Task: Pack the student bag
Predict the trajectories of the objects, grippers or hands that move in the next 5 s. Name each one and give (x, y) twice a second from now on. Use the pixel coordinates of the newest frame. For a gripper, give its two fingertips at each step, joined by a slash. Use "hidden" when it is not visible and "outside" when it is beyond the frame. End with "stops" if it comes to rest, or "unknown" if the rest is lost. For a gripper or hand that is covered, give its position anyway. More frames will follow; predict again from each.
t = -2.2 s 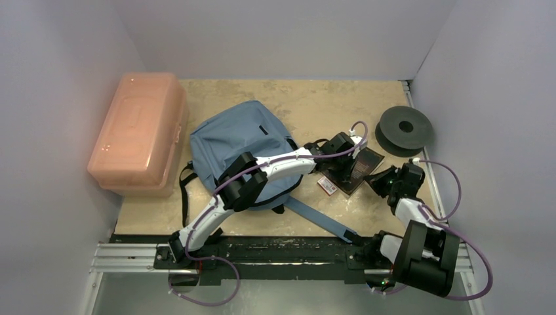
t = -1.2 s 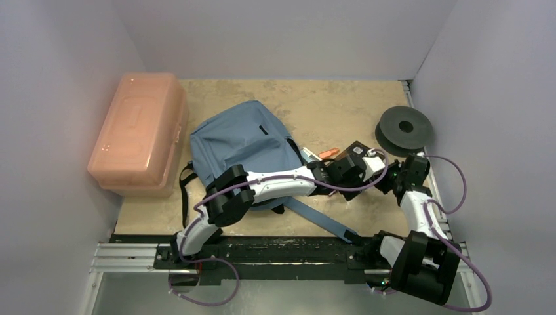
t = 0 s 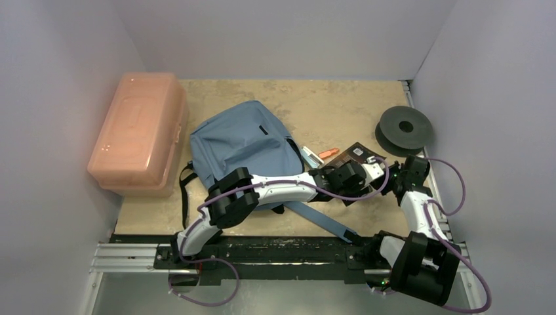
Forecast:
dark paperback book: (354, 171) (354, 171) (354, 172) (356, 173) (360, 171) (350, 158) (329, 140) (310, 141) (292, 148) (264, 148) (236, 149)
robot's left gripper: (345, 180)/(355, 194) (347, 176)/(351, 184) (348, 177)/(348, 177) (349, 174)/(349, 174) (349, 175)/(355, 187) (304, 124)/(314, 129) (297, 123)/(305, 124) (293, 136)/(300, 137) (292, 144)/(293, 145) (263, 143)/(263, 143) (231, 146)/(231, 145)
robot's right gripper: (363, 176)/(363, 176) (363, 174)/(363, 174) (365, 161)/(374, 176) (361, 156)/(367, 170) (365, 163)/(365, 163) (361, 144)/(361, 144) (337, 127)/(337, 127) (317, 134)/(317, 134) (300, 141)/(300, 141) (292, 127)/(306, 124) (252, 189)/(263, 156)

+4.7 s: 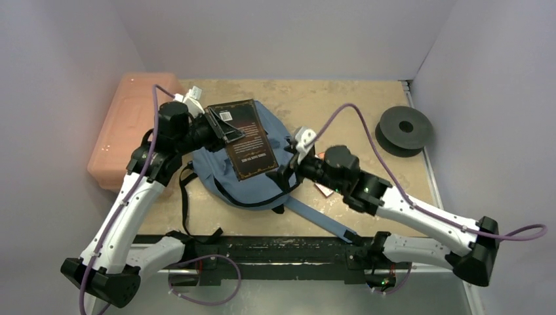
dark paperback book: (243, 139) (230, 158) (249, 142) (300, 125) (359, 136) (355, 141) (326, 166) (294, 184) (271, 188) (270, 169) (267, 162)
robot's left gripper: (243, 134)/(243, 134) (225, 155)/(225, 154) (205, 162)/(215, 142) (218, 150)/(237, 147) (277, 180)/(289, 195) (275, 182)/(279, 188) (272, 173)/(272, 173) (259, 149)/(259, 149) (255, 139)/(255, 139) stops
robot's right gripper: (266, 170)/(284, 147) (231, 198)/(241, 166) (236, 169)/(237, 168) (330, 121)/(332, 121) (364, 144)/(365, 144) (359, 148)/(360, 148) (333, 164)/(334, 164) (311, 192)/(312, 192) (291, 178)/(292, 178) (285, 162)/(285, 163) (285, 159)/(285, 160)

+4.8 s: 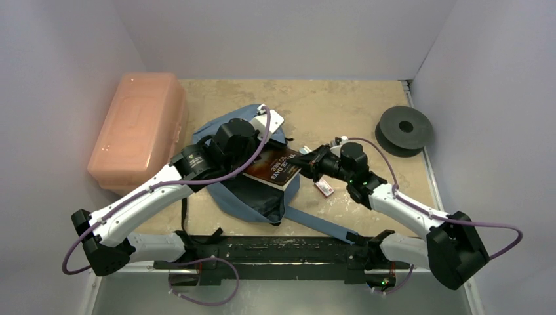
dark paperback book: (272, 165) (257, 155) hidden hidden hidden hidden hidden hidden hidden hidden hidden
robot's left gripper: (258, 140)/(258, 140) (263, 143)/(263, 143) (264, 141)/(264, 141) (265, 144)/(265, 144) (264, 143)/(264, 143) (266, 145)/(266, 145) (266, 154)/(266, 154) (259, 167)/(275, 181) (200, 173)/(219, 169) (185, 176)/(204, 168) (186, 177)/(205, 168)
robot's right gripper: (287, 162)/(287, 163) (260, 149)/(260, 150) (248, 142)/(258, 151) (257, 157)/(257, 157) (271, 147)/(271, 148) (259, 144)/(262, 150) (281, 164)/(297, 167) (302, 153)/(325, 150) (233, 179)/(250, 169) (218, 184)/(227, 182) (217, 187)/(222, 186)

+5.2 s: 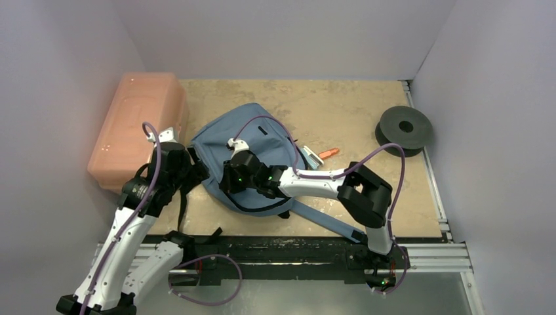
robot's left gripper: (189, 177)/(206, 169) (207, 175)/(218, 169) (219, 175)/(219, 175) (213, 171)/(214, 171) (251, 191)/(263, 196) (268, 196)/(273, 201) (260, 193)/(260, 193) (245, 203)/(250, 208) (276, 189)/(287, 202) (289, 195)/(291, 197) (285, 194)/(285, 194)
robot's right gripper: (219, 187)/(220, 186) (225, 189)/(225, 189) (237, 193)/(237, 193) (285, 194)/(285, 194) (283, 195)/(283, 195) (294, 191)/(294, 191) (326, 168)/(326, 168) (333, 149)/(333, 149) (302, 180)/(321, 173) (306, 186)/(326, 178) (297, 198)/(310, 187)

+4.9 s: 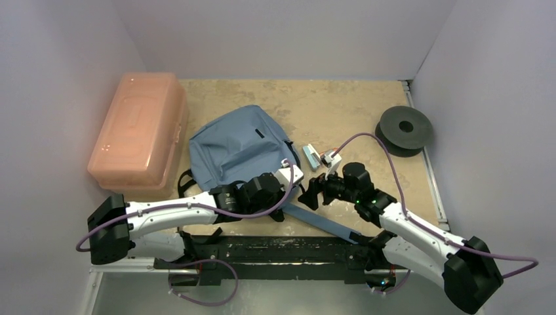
blue backpack: (244, 161) (244, 161) (244, 161) (244, 161) (246, 160) (248, 160) (244, 161) (241, 161) (243, 161) (241, 161) (251, 170)
robot's left gripper: (286, 194)/(286, 194) (284, 194)/(284, 194) (283, 195)/(283, 195) (282, 195)/(282, 195) (267, 197)/(278, 210) (293, 173)/(308, 185) (286, 185)/(286, 185) (279, 188)/(279, 188) (279, 191)/(280, 191) (276, 193)/(276, 193) (296, 194)/(304, 201)
robot's right gripper: (298, 198)/(311, 188) (296, 196)/(301, 190) (293, 192)/(298, 184) (308, 172)/(308, 172) (305, 151)/(305, 151) (307, 152)/(307, 152) (302, 155)/(302, 155) (292, 150)/(292, 150) (301, 147)/(301, 147) (292, 140)/(292, 140) (305, 127)/(327, 125)

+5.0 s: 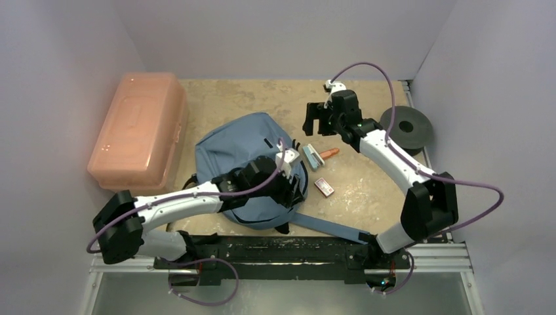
robot's left gripper: (294, 190)/(303, 197) (239, 155)/(253, 156) (249, 165)/(257, 166) (257, 138)/(267, 136) (265, 144)/(273, 143) (266, 145)/(266, 145) (250, 156)/(250, 156) (223, 176)/(223, 176) (224, 179)/(224, 179) (226, 182)/(226, 182) (225, 185)/(228, 184)
robot's right gripper: (303, 127)/(324, 125) (281, 176)/(282, 176) (289, 182)/(290, 182) (275, 150)/(286, 150) (275, 152)/(280, 152) (273, 154)/(276, 154) (277, 153)/(277, 153) (281, 151)/(281, 151) (273, 147)/(290, 151) (260, 159)/(270, 165) (266, 167)/(266, 167)

